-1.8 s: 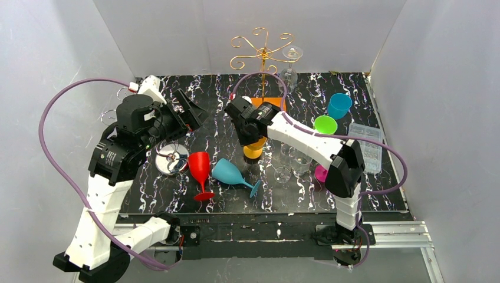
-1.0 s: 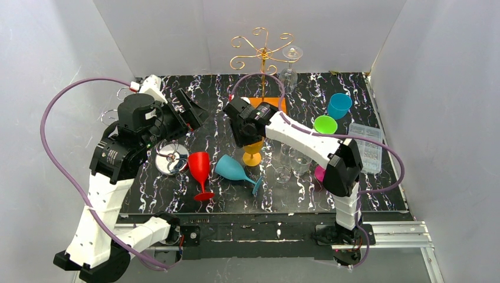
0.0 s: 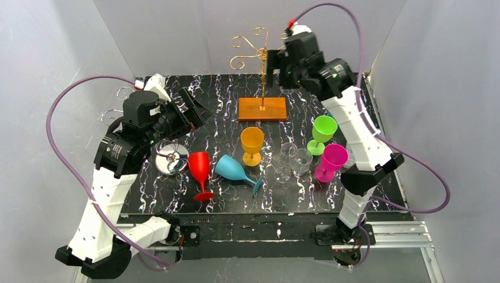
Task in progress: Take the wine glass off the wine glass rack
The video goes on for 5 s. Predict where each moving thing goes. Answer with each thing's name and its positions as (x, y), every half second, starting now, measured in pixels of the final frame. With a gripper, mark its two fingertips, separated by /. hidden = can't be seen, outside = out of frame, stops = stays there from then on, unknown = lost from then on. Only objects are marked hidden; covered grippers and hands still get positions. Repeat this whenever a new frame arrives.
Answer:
clear wine glass: hidden (290, 70) (290, 70) (290, 70) (289, 70) (288, 70) (289, 70) (291, 72) (287, 72) (281, 72) (279, 70)
robot's right gripper: (266, 81)/(292, 80) (286, 54)/(314, 51) (280, 55)/(305, 51) (281, 55)/(305, 51) (280, 53)/(302, 50) (282, 52)/(302, 49) (284, 52)/(304, 49) (286, 52)/(307, 51) (280, 56)/(301, 54) (275, 54)/(295, 51) (273, 51)/(293, 49)

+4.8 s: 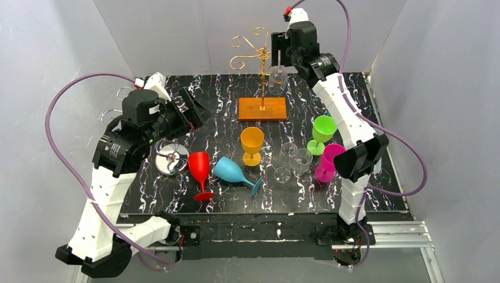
clear wine glass: (278, 71) (279, 68) (280, 66) (284, 64) (293, 63) (302, 64) (310, 70) (302, 80) (290, 81) (281, 78) (272, 75)
robot's left gripper: (191, 121)/(213, 113) (192, 121)/(213, 113) (192, 121)/(214, 113) (193, 121)/(214, 114) (194, 121)/(215, 114) (201, 120)/(221, 114) (229, 117)/(245, 113) (266, 113)/(278, 108) (267, 103)/(275, 98) (261, 98)/(267, 93) (257, 89)/(258, 86)
robot's right gripper: (274, 54)/(294, 51) (274, 50)/(294, 48) (276, 44)/(296, 42) (280, 43)/(301, 41) (290, 41)/(311, 40) (301, 41)/(323, 42) (312, 47)/(335, 50) (305, 54)/(326, 60) (296, 54)/(315, 61) (292, 51)/(310, 59) (288, 43)/(300, 54)

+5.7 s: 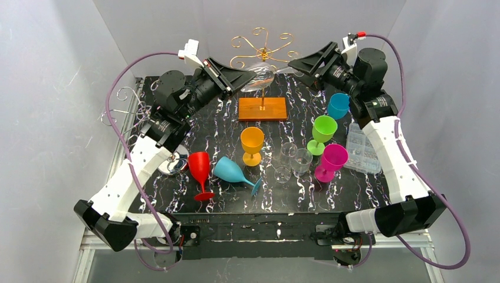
clear wine glass: (266, 75) (255, 76) (239, 88) (223, 112) (221, 124) (224, 130) stops
robot's left gripper: (252, 73)/(253, 73) (248, 80)/(249, 80) (222, 79)/(223, 79) (227, 108)/(228, 108) (234, 114)/(235, 114) (232, 122)/(233, 122) (235, 125)/(235, 125) (234, 126)/(236, 126) (232, 121)/(237, 121) (227, 111)/(235, 110) (217, 109)/(229, 108)
robot's right gripper: (290, 62)/(295, 73) (290, 62)/(299, 76) (298, 70)/(314, 80) (299, 78)/(317, 87) (300, 82)/(320, 90) (301, 86)/(320, 94) (300, 89)/(320, 97) (300, 89)/(320, 97) (300, 89)/(320, 97) (295, 97)/(316, 103) (275, 129)/(299, 132)

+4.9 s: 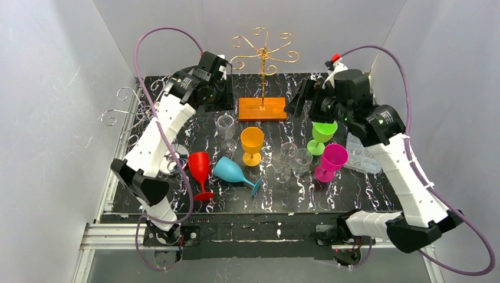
blue plastic goblet: (235, 174) (235, 174) (235, 174) (235, 174) (235, 175) (235, 175) (232, 174) (230, 171) (230, 165) (228, 163) (228, 160)
robot's left gripper: (224, 108)/(234, 107) (211, 117)/(222, 117) (199, 141)/(211, 141) (199, 149)/(210, 150) (202, 155)/(213, 155) (203, 158)/(213, 157) (203, 158)/(214, 158) (206, 160)/(219, 159) (217, 159)/(224, 157) (223, 155)/(225, 155) (222, 148)/(222, 148)
robot's right gripper: (285, 109)/(308, 113) (255, 149)/(281, 148) (248, 186)/(271, 186) (252, 183)/(270, 187) (254, 185)/(263, 188) (256, 186)/(258, 186) (255, 183)/(256, 183) (256, 176)/(256, 176) (258, 173)/(259, 174) (258, 169)/(259, 169) (248, 165)/(264, 168)

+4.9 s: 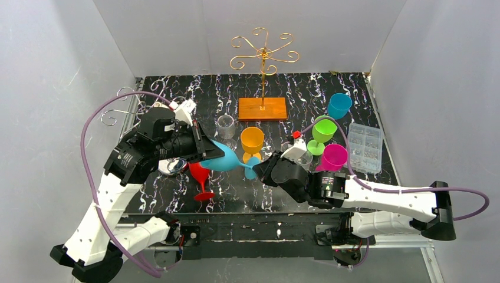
blue plastic goblet: (227, 160) (232, 159) (237, 158) (243, 161) (252, 175) (258, 178) stops
robot's left gripper: (224, 152)/(224, 152) (222, 148)/(222, 148) (239, 160)/(239, 160) (257, 160)/(257, 160) (268, 177)/(268, 177) (270, 176)/(273, 178) (260, 171)/(272, 176) (212, 170)/(227, 172) (197, 181)/(212, 179) (197, 185)/(211, 183) (201, 189)/(211, 186)
robot's right gripper: (255, 167)/(257, 167) (247, 160)/(269, 163) (273, 112)/(297, 120) (294, 101)/(316, 110) (295, 105)/(316, 114) (295, 111)/(316, 119) (296, 115)/(317, 123) (292, 121)/(313, 128) (286, 125)/(308, 130) stops

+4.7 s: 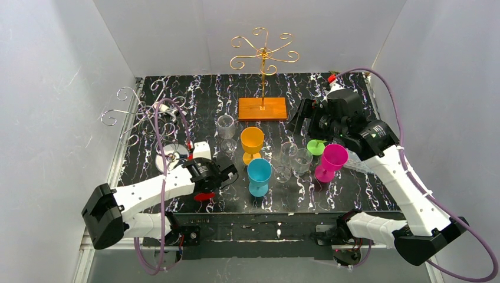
red plastic goblet: (201, 174) (201, 174) (200, 177) (201, 175) (205, 166) (208, 156) (219, 147) (233, 137) (247, 130) (258, 125) (272, 114)
robot's left gripper: (197, 185)/(211, 183) (201, 189)/(210, 187) (203, 190)/(206, 190) (204, 188)/(207, 188) (207, 180)/(209, 180) (208, 171)/(210, 171) (214, 163)/(216, 163) (230, 143)/(232, 145) (243, 136)/(245, 138) (241, 122)/(254, 137) (230, 114)/(253, 136)
robot's right gripper: (287, 127)/(309, 131) (286, 127)/(308, 130) (286, 128)/(308, 132) (286, 128)/(308, 132) (285, 128)/(307, 132) (274, 121)/(293, 123) (260, 113)/(277, 115) (256, 111)/(269, 114) (261, 114)/(268, 116) (270, 116)/(270, 116) (293, 92)/(293, 92)

